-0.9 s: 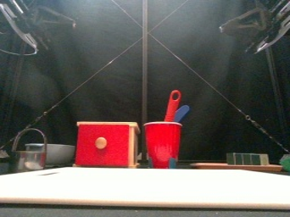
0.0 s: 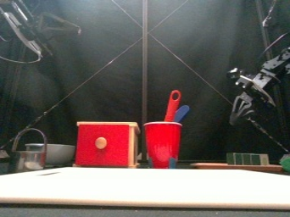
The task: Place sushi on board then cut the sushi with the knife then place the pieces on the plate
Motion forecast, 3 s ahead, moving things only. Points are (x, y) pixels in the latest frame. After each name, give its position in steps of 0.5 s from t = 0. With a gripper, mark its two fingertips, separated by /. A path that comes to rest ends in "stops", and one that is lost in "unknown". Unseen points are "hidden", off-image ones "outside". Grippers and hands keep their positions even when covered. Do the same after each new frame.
green toy sushi roll: (248, 159) (248, 159) (248, 159) (248, 159) (242, 147) (256, 113) (246, 110)
robot's left gripper: (71, 29)/(71, 29) (70, 29)/(70, 29) (69, 31)/(69, 31) (69, 30)/(69, 30) (69, 31)/(69, 31) (67, 34)/(67, 34) (67, 37)/(67, 37)
robot's right gripper: (232, 119)/(232, 119) (232, 139)/(245, 146) (233, 145)/(244, 150) (238, 156)/(249, 160) (232, 142)/(241, 147) (242, 106)/(256, 117) (227, 102)/(249, 113)

